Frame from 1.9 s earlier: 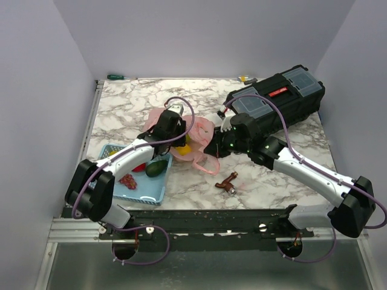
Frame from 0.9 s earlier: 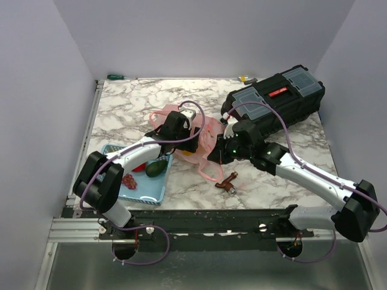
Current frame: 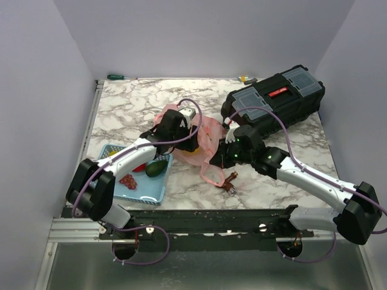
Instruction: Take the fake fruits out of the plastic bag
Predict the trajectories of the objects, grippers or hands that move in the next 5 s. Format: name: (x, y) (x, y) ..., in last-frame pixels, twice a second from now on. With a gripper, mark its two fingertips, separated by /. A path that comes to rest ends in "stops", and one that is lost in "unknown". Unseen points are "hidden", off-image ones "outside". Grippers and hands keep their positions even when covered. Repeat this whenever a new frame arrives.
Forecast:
yellow lemon: (192, 146) (191, 152) (161, 158) (156, 174) (157, 183) (157, 187) (155, 187) (153, 186) stops
red tomato-like fruit: (138, 164) hidden hidden hidden (129, 165) hidden hidden (134, 166) hidden hidden hidden
red grape bunch: (128, 181) (128, 181) (128, 181) (118, 176) (115, 179) (114, 182) (122, 186) (128, 188) stops
yellow pear: (115, 156) (115, 156) (115, 156) (116, 158) (113, 164) (111, 167) (112, 168) (112, 169) (112, 169) (112, 169) hidden
robot's left gripper: (186, 142)/(198, 145) (183, 150)/(195, 154) (153, 158)/(167, 160) (147, 179)/(160, 175) (151, 188)/(163, 182) (150, 190)/(162, 182) (145, 185)/(162, 174) (165, 161)/(181, 163) (192, 152)/(209, 161) (179, 147)/(196, 150) (178, 136)/(194, 138)
robot's right gripper: (210, 162)/(210, 162) (211, 161)/(211, 161) (210, 159)/(210, 159) (210, 160)/(210, 160) (210, 161)/(210, 161) (209, 162)/(209, 162) (209, 162)/(209, 162) (208, 161)/(208, 161) (213, 159)/(213, 159) (216, 156)/(216, 156) (216, 155)/(216, 155)

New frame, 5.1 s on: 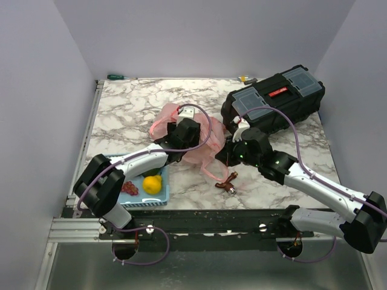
green pear: hidden hidden hidden hidden (190, 151) (150, 163) hidden hidden hidden hidden hidden
red tomato-like fruit: hidden (134, 167) (134, 167) hidden hidden hidden hidden (126, 167) stops
robot's left gripper: (176, 134)/(193, 136) (173, 133)/(190, 133) (177, 137)/(190, 138) (187, 133)/(200, 134) (184, 150)/(196, 154) (145, 163)/(160, 163) (134, 182)/(146, 173) (134, 187)/(146, 177) (130, 185)/(147, 171) (140, 163)/(158, 159) (184, 155)/(198, 160)

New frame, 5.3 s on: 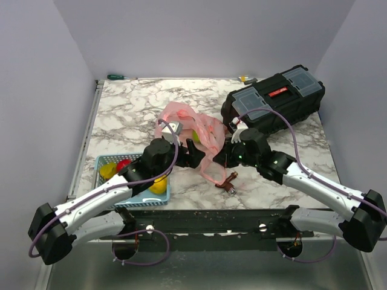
green apple: (200, 135) (200, 135) (200, 135) (200, 135) (204, 138) (205, 139) (203, 140) (191, 151) (165, 167) (146, 180) (143, 189)
robot's left gripper: (189, 149)/(204, 153) (194, 147)/(209, 149) (191, 142)/(201, 141) (188, 144)/(198, 143) (191, 135)/(205, 130) (200, 132)/(211, 128) (196, 132)/(208, 130) (188, 140)/(199, 141) (152, 150)/(164, 151) (135, 177)/(147, 171) (131, 184)/(142, 175)

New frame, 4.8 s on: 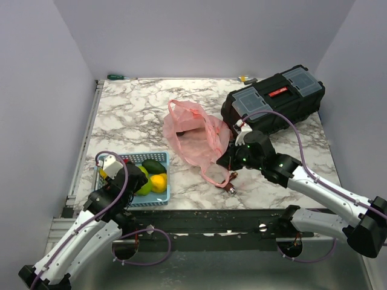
pink plastic bag: (197, 138) (197, 138) (197, 139) (200, 147) (201, 152) (201, 149) (195, 139) (194, 141) (195, 146) (199, 152) (203, 154)
robot's left gripper: (132, 182)/(143, 174) (128, 186)/(145, 172) (129, 171)/(147, 161) (171, 159)/(185, 163) (201, 171)/(210, 179) (209, 159)/(219, 165) (204, 162)/(215, 170) (194, 158)/(207, 167) (197, 162)/(208, 168) (202, 165)/(211, 168) (205, 155)/(217, 157)
robot's right gripper: (217, 161)/(217, 161) (217, 161)/(217, 161) (216, 162)/(216, 162) (212, 178)/(212, 178) (222, 175)/(222, 175) (228, 169)/(240, 169) (213, 156)/(233, 154) (205, 147)/(224, 144) (215, 155)/(215, 155) (217, 167)/(217, 167) (220, 171)/(220, 171)

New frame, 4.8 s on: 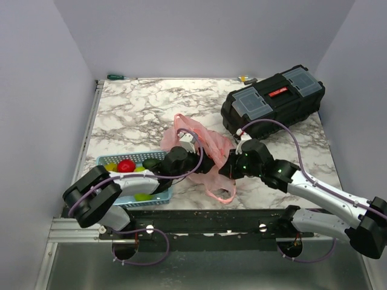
pink plastic bag: (200, 155) (207, 152) (215, 153) (217, 154) (216, 157) (214, 151) (213, 148) (205, 156) (203, 158) (206, 155) (209, 155)
red apple: hidden hidden hidden hidden hidden (212, 137) (211, 139) (206, 150) (205, 155) (206, 156) (207, 160)
robot's left gripper: (205, 158)/(215, 161) (209, 145)/(224, 146) (220, 143)/(235, 145) (224, 143)/(226, 143) (219, 144)/(219, 145) (212, 150)/(215, 152) (201, 152)/(210, 155) (195, 155)/(205, 159) (197, 157)/(211, 162) (204, 144)/(220, 145) (205, 147)/(215, 148)
robot's right gripper: (220, 171)/(220, 171) (220, 170)/(220, 170) (223, 169)/(223, 169) (225, 170)/(225, 170) (225, 173)/(225, 173) (221, 157)/(240, 156) (223, 147)/(223, 147) (208, 160)/(208, 160) (218, 169)/(218, 169) stops

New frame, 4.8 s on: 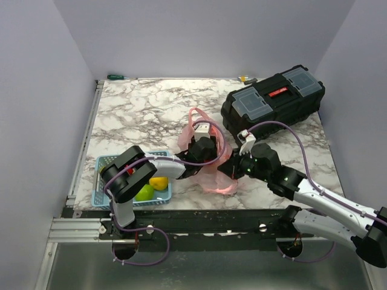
red apple: (207, 157) (207, 164) (203, 170) (192, 176) (178, 180) (164, 184) (159, 188) stops
robot's left gripper: (205, 147)/(215, 148) (208, 148)/(218, 151) (206, 160)/(214, 165) (193, 161)/(201, 165) (160, 160)/(170, 160) (149, 161)/(151, 160) (136, 161)/(155, 154) (167, 149)/(183, 151) (210, 166)/(220, 174) (210, 160)/(217, 164) (199, 151)/(206, 154)
robot's right gripper: (218, 167)/(218, 167) (220, 168)/(220, 168) (224, 165)/(224, 165) (228, 165)/(228, 165) (229, 164)/(229, 164) (230, 165)/(230, 165) (229, 165)/(229, 165) (227, 168)/(227, 168) stops

